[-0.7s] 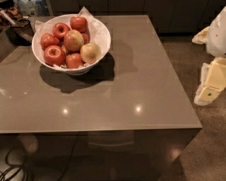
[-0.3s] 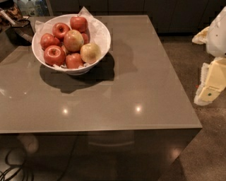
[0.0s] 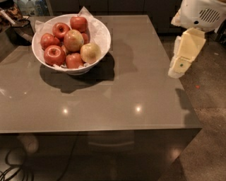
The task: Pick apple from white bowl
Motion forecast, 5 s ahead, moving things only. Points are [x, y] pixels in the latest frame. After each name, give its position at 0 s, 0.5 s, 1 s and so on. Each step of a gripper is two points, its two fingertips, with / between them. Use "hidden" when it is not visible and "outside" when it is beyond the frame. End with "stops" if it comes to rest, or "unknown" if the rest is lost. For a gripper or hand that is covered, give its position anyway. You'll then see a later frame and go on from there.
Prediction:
robot gripper with yellow fingers: [174, 75]/[173, 23] [161, 71]/[161, 20] [147, 67]/[149, 18] [134, 62]/[138, 15] [123, 57]/[128, 12] [107, 48]/[114, 8] [100, 45]/[108, 7] [94, 43]/[101, 9] [92, 44]/[98, 12] [90, 46]/[96, 16] [87, 49]/[94, 20]

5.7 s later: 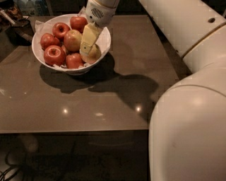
yellow-green apple: [90, 53] [90, 53] [90, 53] [91, 53] [91, 54] [90, 54] [89, 54] [89, 50] [88, 43] [87, 34] [85, 24]
robot gripper with yellow fingers: [84, 54]/[90, 25] [84, 56]/[90, 27] [85, 58]/[92, 30] [84, 61]/[91, 34] [83, 64]/[90, 37] [85, 63]/[90, 41] [85, 63]/[90, 44] [85, 58]/[90, 40] [84, 52]/[90, 34] [84, 43]/[89, 26] [84, 35]/[89, 18]

